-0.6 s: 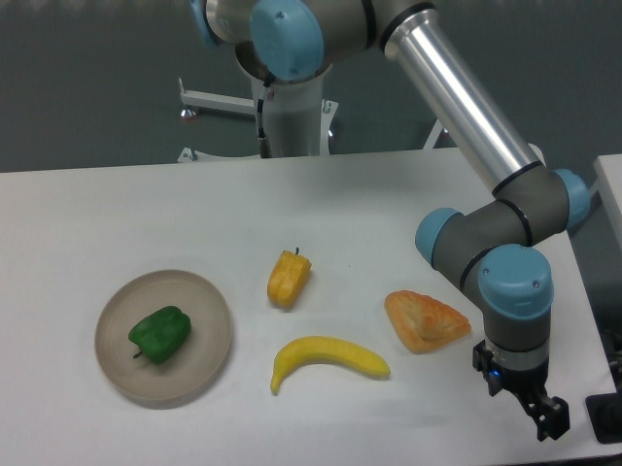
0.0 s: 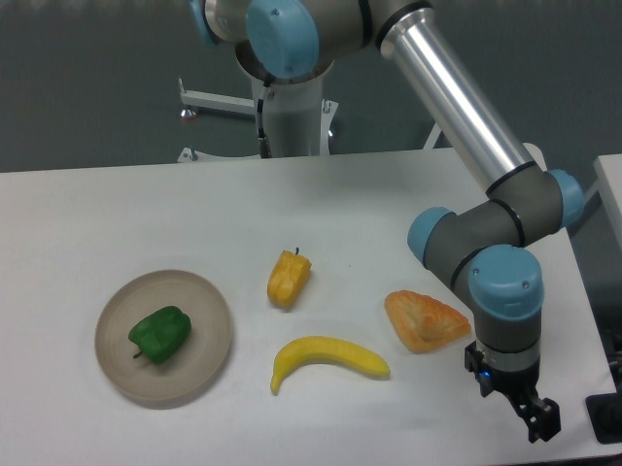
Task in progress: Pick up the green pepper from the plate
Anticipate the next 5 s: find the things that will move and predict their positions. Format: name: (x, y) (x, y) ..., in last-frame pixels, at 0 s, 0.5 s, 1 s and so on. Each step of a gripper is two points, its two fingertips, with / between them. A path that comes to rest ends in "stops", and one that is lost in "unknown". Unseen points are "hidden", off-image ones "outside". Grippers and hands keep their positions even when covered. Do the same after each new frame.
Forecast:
gripper: (539, 439)/(491, 395) (508, 422)/(461, 378) (412, 379)/(356, 349) (296, 357)/(243, 330) (226, 340)/(177, 314) (199, 333)/(154, 305) (193, 332)/(149, 303) (184, 334)/(141, 304) (180, 337)/(138, 307) (178, 338)/(136, 309) (177, 338)/(149, 318)

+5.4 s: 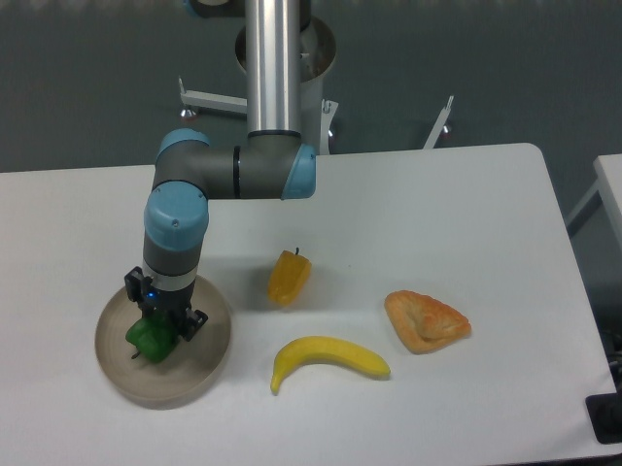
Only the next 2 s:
green pepper: (155, 334) (165, 334) (232, 336) (344, 336) (397, 333)
gripper: (173, 336)/(153, 321) (170, 335)/(153, 322) (243, 336)/(225, 323) (377, 338)/(357, 326) (428, 331)/(407, 319)

